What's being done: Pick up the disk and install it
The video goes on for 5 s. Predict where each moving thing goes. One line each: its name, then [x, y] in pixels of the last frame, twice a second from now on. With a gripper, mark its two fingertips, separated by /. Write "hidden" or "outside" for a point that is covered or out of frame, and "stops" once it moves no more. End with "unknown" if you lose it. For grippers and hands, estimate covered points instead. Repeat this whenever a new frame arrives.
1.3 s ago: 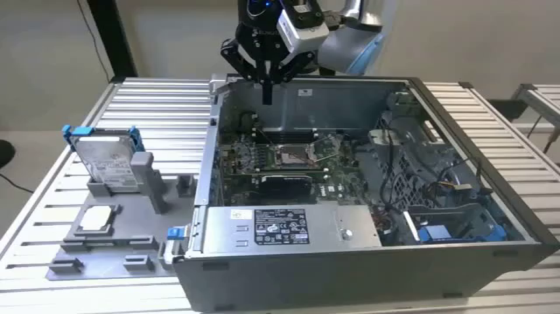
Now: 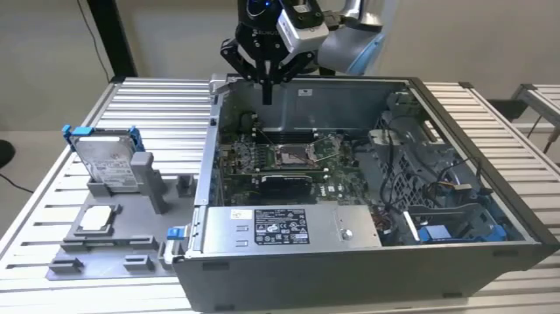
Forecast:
gripper: [269, 101]/[269, 101] [265, 101]/[265, 101] [258, 101]/[258, 101] [251, 101]/[251, 101] [244, 101]/[244, 101] [240, 101]/[240, 101] [239, 101]/[239, 101] [233, 101]/[233, 101] [227, 101]/[227, 101] [221, 101]/[221, 101] [215, 101]/[215, 101]

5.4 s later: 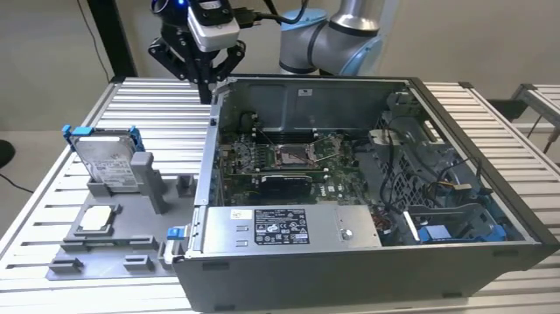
gripper: [210, 101]/[210, 101] [203, 101]/[203, 101] [195, 101]/[195, 101] [187, 101]/[187, 101] [179, 101]/[179, 101] [171, 101]/[171, 101] [162, 101]/[162, 101] [153, 101]/[153, 101] [144, 101]/[144, 101] [136, 101]/[136, 101] [127, 101]/[127, 101]

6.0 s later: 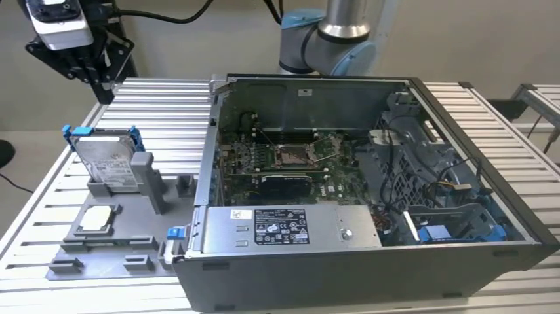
gripper: [110, 101]/[110, 101] [102, 101]/[102, 101] [93, 101]/[93, 101] [84, 101]/[84, 101] [76, 102]/[76, 102] [70, 102]/[70, 102] stops

